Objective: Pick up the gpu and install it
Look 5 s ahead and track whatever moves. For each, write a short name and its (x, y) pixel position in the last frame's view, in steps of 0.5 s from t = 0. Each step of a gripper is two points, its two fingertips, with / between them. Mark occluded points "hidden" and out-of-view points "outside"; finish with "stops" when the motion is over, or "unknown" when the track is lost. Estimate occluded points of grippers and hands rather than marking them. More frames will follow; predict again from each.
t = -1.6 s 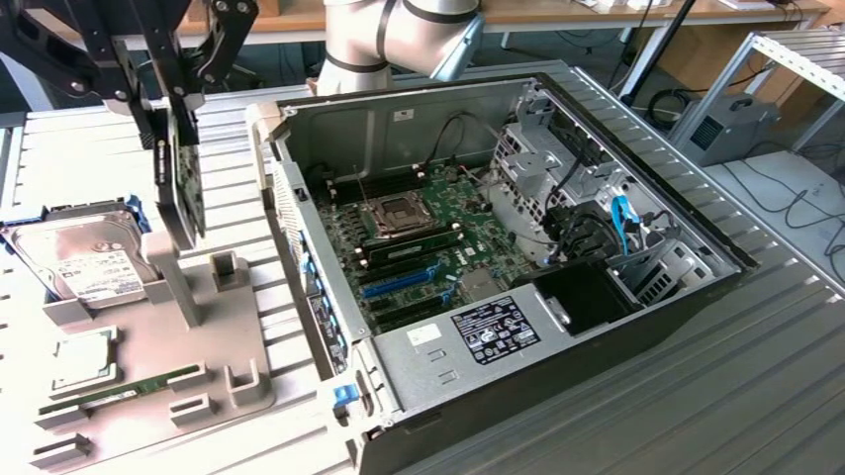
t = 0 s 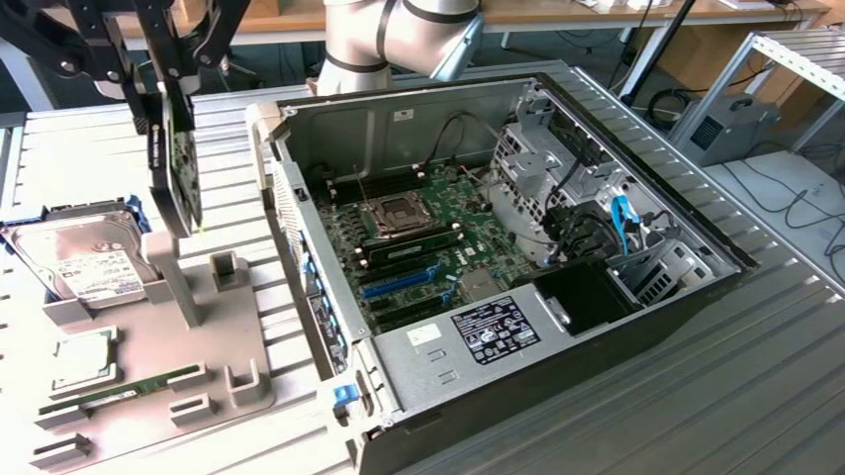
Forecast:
black and green graphics card: (172, 153) (170, 149) (169, 145) (167, 141) (166, 137) (164, 133) (162, 127) (159, 120) (157, 115) (155, 110) (154, 109)
gripper: (184, 125)/(155, 128) (183, 120)/(154, 123) (181, 116)/(152, 118) (180, 111)/(150, 114) (177, 104)/(148, 107) (176, 100)/(146, 103) (174, 93)/(143, 95) (172, 88)/(141, 90) (170, 81)/(139, 84) (168, 75)/(136, 77) (168, 73)/(136, 75)

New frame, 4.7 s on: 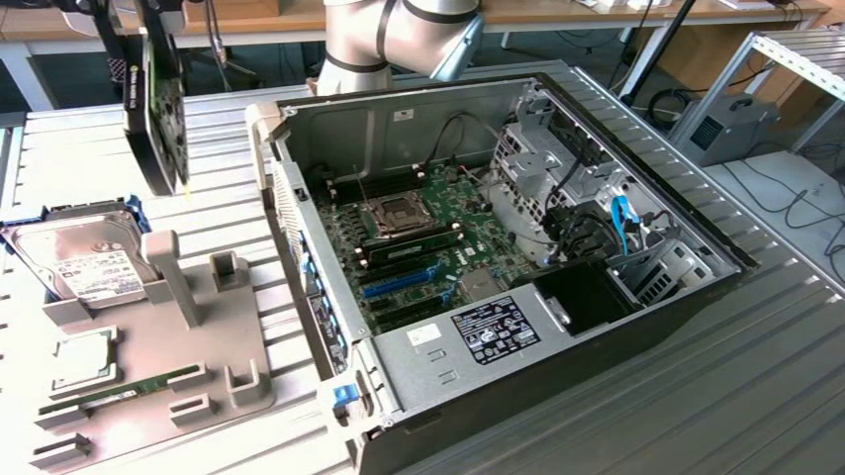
black and green graphics card: (154, 108) (154, 109) (162, 129) (191, 194) (195, 203) (197, 203) (201, 205) (204, 206) stops
gripper: (168, 73)/(136, 75) (167, 73)/(135, 75) (170, 80)/(138, 83) (198, 160)/(172, 163) (206, 173)/(180, 177) (208, 176)/(183, 179) (213, 179)/(189, 183) (214, 180)/(190, 183) stops

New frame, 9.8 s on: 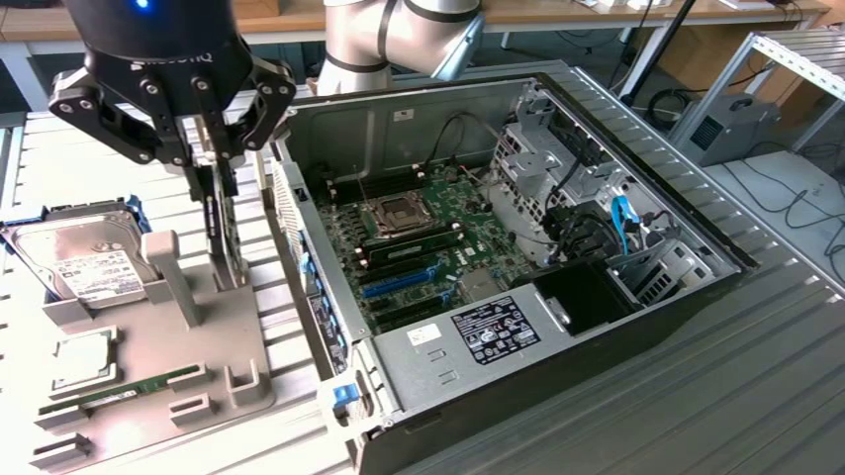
black and green graphics card: (220, 215) (222, 216) (223, 216) (225, 216) (227, 216) (230, 216) (232, 216) (240, 215) (248, 213) (255, 211) (264, 209)
gripper: (230, 190)/(206, 194) (231, 191)/(208, 194) (232, 191)/(209, 195) (233, 192)/(210, 195) (235, 192)/(212, 196) (237, 193)/(214, 197) (241, 193)/(219, 197) (247, 192)/(225, 196) (255, 190)/(233, 194) (263, 189)/(241, 192) (274, 187)/(252, 190)

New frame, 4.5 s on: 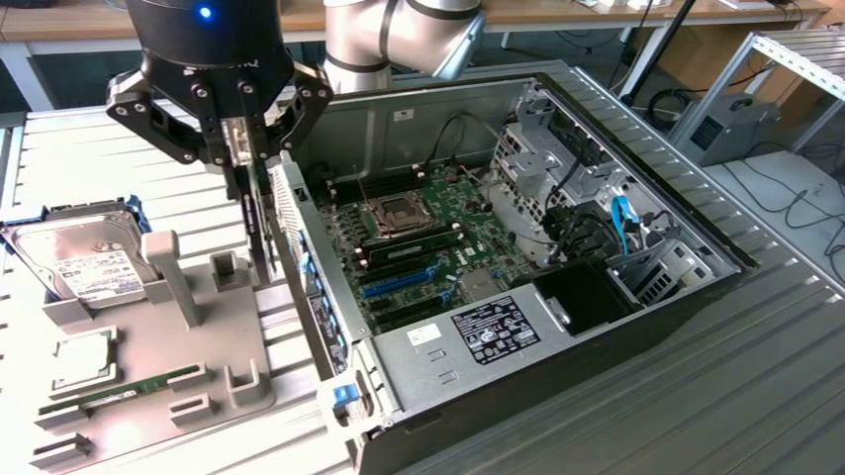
black and green graphics card: (255, 211) (264, 209) (274, 208) (283, 206) (292, 205) (300, 204) (309, 202) (315, 201) (320, 200) (325, 199) (331, 198)
gripper: (263, 189)/(241, 192) (274, 187)/(252, 190) (282, 185)/(261, 188) (291, 183)/(270, 187) (300, 181)/(279, 185) (306, 180)/(286, 183) (314, 179)/(294, 182) (320, 177)/(300, 181) (324, 177)/(304, 180) (330, 176)/(310, 179) (334, 175)/(315, 178)

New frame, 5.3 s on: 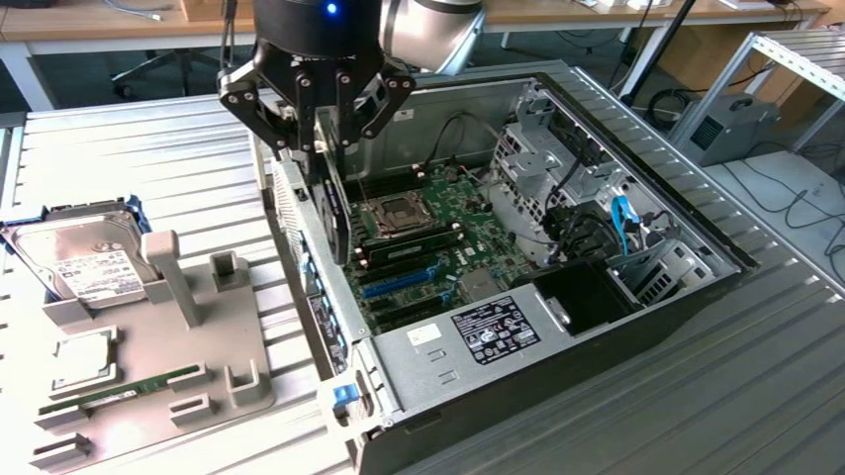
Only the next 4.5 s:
black and green graphics card: (334, 198) (338, 197) (342, 197) (346, 196) (351, 195) (355, 194) (359, 194) (363, 193) (367, 192) (371, 191)
gripper: (337, 174)/(318, 177) (342, 174)/(322, 177) (345, 173)/(326, 176) (349, 172)/(330, 175) (354, 171)/(334, 174) (357, 171)/(338, 174) (361, 170)/(343, 173) (366, 169)/(347, 172) (370, 169)/(352, 172) (374, 168)/(356, 171)

